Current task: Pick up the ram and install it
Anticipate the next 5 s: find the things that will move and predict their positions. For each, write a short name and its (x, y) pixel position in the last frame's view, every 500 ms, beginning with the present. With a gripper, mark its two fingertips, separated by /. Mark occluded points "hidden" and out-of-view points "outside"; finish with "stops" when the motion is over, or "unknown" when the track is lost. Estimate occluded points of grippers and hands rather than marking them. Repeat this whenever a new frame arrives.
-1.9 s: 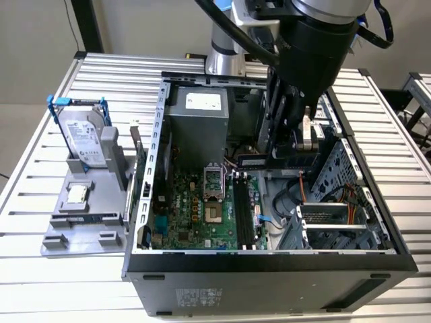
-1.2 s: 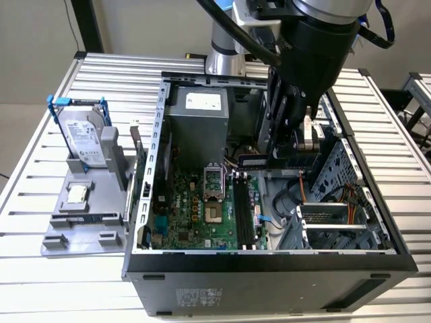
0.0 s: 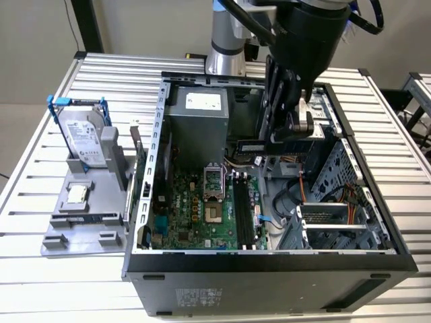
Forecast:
RAM stick: (275, 147) (275, 140) (274, 134) (274, 131) stops
gripper: (235, 121)/(235, 121) (231, 116)/(231, 116) (227, 111)/(227, 111) stops

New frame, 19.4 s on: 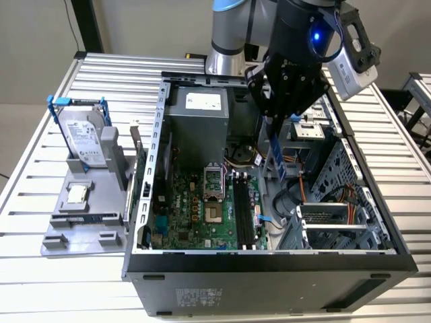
RAM stick: (273, 142) (273, 143) (273, 145) (272, 146) (272, 147) (272, 149) (272, 151) (271, 154) (271, 156) stops
gripper: (229, 110)/(229, 110) (229, 111)/(229, 111) (229, 113)/(229, 113) (229, 115)/(228, 115) (228, 116)/(228, 116) (228, 117)/(228, 117) (228, 118)/(228, 118) (228, 120)/(228, 120) (227, 122)/(227, 122) (227, 124)/(227, 124) (226, 125)/(226, 125)

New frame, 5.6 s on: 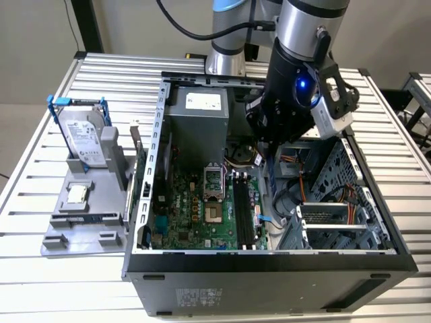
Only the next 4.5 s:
RAM stick: (270, 161) (270, 165) (268, 169) (266, 174) (265, 175) (264, 178) (263, 181) (261, 184) (260, 187) (258, 190)
gripper: (225, 127)/(225, 127) (225, 130)/(225, 130) (224, 133)/(224, 133) (223, 136)/(223, 136) (222, 138)/(222, 138) (221, 140)/(221, 140) (220, 142)/(220, 142) (219, 145)/(219, 145) (217, 148)/(217, 148) (216, 151)/(216, 151)

